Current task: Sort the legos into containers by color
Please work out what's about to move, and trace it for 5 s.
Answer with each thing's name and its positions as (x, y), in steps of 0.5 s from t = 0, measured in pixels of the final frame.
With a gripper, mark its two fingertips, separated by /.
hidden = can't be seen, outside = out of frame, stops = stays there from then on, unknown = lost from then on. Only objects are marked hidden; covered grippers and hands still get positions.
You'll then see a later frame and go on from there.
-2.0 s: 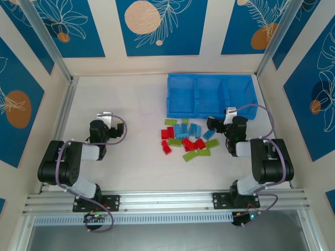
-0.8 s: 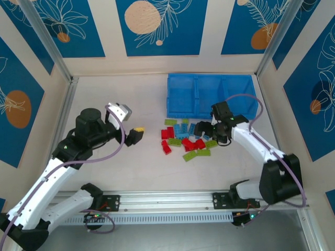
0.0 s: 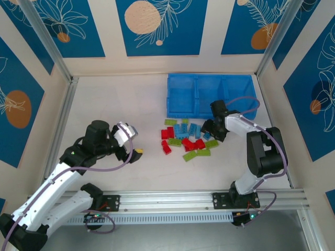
blue rectangular lego brick: (209, 134) hidden hidden (240, 102) (241, 102) (241, 102) (241, 102) hidden hidden hidden (241, 102)
green rectangular lego brick: (211, 144) (211, 144) (210, 144) (210, 144) (210, 144) (210, 144) (213, 144) hidden hidden hidden (209, 100)
robot's left gripper: (131, 132)/(142, 150) (130, 133)/(142, 150) (130, 133)/(141, 150) (126, 132)/(139, 149) (127, 132)/(139, 149) (127, 132)/(138, 150) (126, 132)/(138, 150) (129, 133)/(140, 152) (128, 134)/(139, 152) (125, 130)/(139, 144) (147, 132)/(160, 132)
robot's right gripper: (205, 132)/(216, 137) (208, 130)/(212, 132) (239, 91)/(243, 94) (240, 91)/(248, 98) (219, 118)/(229, 126) (206, 141)/(218, 151) (211, 145)/(215, 149) (208, 113)/(213, 115) (209, 92)/(215, 93) (209, 89)/(219, 92) (193, 136)/(206, 137)

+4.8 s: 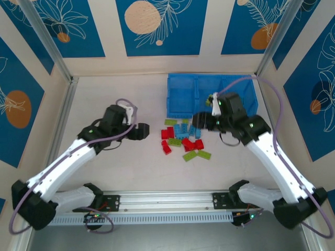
small blue square lego brick: hidden hidden (215, 125) (215, 125) (215, 125) (215, 125) hidden (215, 126) (215, 126) hidden (239, 102)
red square lego brick: (165, 134) hidden (165, 134) hidden hidden hidden (175, 98) stops
robot's left gripper: (133, 127)/(147, 129) (155, 134)/(167, 133) (160, 134)/(167, 133) (157, 137)/(162, 136) (179, 87)/(184, 87) (177, 90)/(185, 90) (159, 104)/(168, 110) (138, 134)/(149, 153) stops
robot's right gripper: (195, 119)/(207, 120) (196, 139)/(209, 141) (198, 141)/(212, 143) (198, 141)/(212, 143) (202, 137)/(215, 140) (210, 138)/(224, 144) (215, 127)/(228, 135) (209, 123)/(221, 129) (213, 126)/(219, 129) (228, 117)/(232, 120) (239, 94)/(247, 100)

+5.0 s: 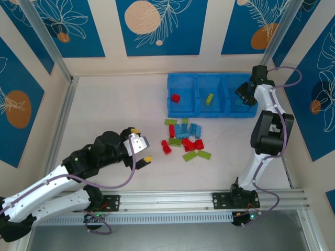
green rectangular lego brick: (204, 155) (204, 155) (204, 155) (204, 155) (204, 151) (207, 133) (211, 116) (213, 109) stops
green rectangular lego brick: (189, 156) (189, 156) (190, 156) (188, 155) (181, 157) (181, 157) (181, 157) hidden hidden hidden hidden
robot's right gripper: (239, 94)/(247, 100) (213, 116)/(225, 122) (201, 151)/(218, 155) (197, 153)/(214, 156) (201, 154)/(213, 157) (214, 103)/(224, 109) (210, 87)/(224, 95) (189, 134)/(204, 136) (176, 164)/(193, 157) (176, 161)/(187, 157) (186, 130)/(197, 129)

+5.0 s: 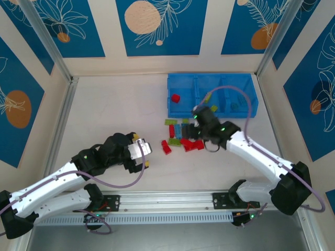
green rectangular lego brick: (207, 97) (207, 98) (207, 110) stops
red square lego brick: (167, 150) (167, 150) (167, 150) (167, 150) (167, 150) (167, 150) hidden hidden (188, 102) stops
robot's left gripper: (139, 139)/(147, 160) (138, 139)/(147, 160) (137, 136)/(149, 154) (151, 142)/(167, 142) (158, 151)/(171, 147) (164, 152)/(169, 151) (180, 105)/(186, 104) (180, 91)/(189, 92) (167, 94)/(178, 97) (136, 127)/(147, 145) (136, 133)/(145, 154)
robot's right gripper: (185, 131)/(196, 131) (205, 88)/(217, 93) (202, 93)/(218, 99) (198, 143)/(215, 143) (203, 148)/(220, 148) (205, 151)/(222, 152) (206, 148)/(223, 150) (208, 149)/(224, 151) (191, 145)/(208, 144) (182, 145)/(194, 140) (186, 143)/(190, 141)

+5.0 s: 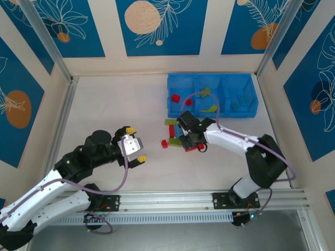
red square lego brick: (175, 98) (175, 98) (175, 104) (175, 108) hidden (175, 108) stops
red square lego brick: hidden (182, 97) (179, 92) (177, 89) stops
blue rectangular lego brick: (183, 136) (183, 136) (183, 136) (183, 136) hidden hidden hidden hidden (235, 95) stops
robot's right gripper: (186, 143)/(190, 141) (182, 101)/(187, 101) (179, 91)/(190, 91) (178, 130)/(194, 128) (175, 138)/(190, 135) (178, 137)/(189, 135) (207, 107)/(219, 110) (241, 89)/(250, 98) (229, 104)/(243, 115) (185, 149)/(202, 145) (181, 151)/(196, 143)

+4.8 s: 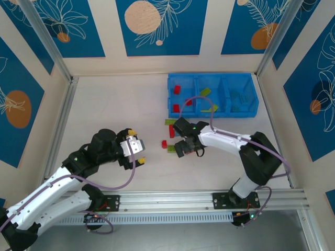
red square lego brick: (188, 102) (188, 102) (188, 102) (188, 102) (188, 102) (188, 102) (188, 102) (185, 107) (182, 110) stops
red rectangular lego brick: (191, 149) (191, 149) hidden (186, 147) (186, 147) hidden (181, 91) (182, 94) stops
robot's right gripper: (182, 151)/(199, 144) (182, 153)/(198, 146) (184, 153)/(193, 149) (185, 146)/(189, 144) (176, 143)/(190, 137) (183, 149)/(189, 145) (183, 124)/(188, 122) (179, 85)/(188, 85) (185, 106)/(197, 106) (183, 143)/(196, 141) (181, 141)/(188, 140)

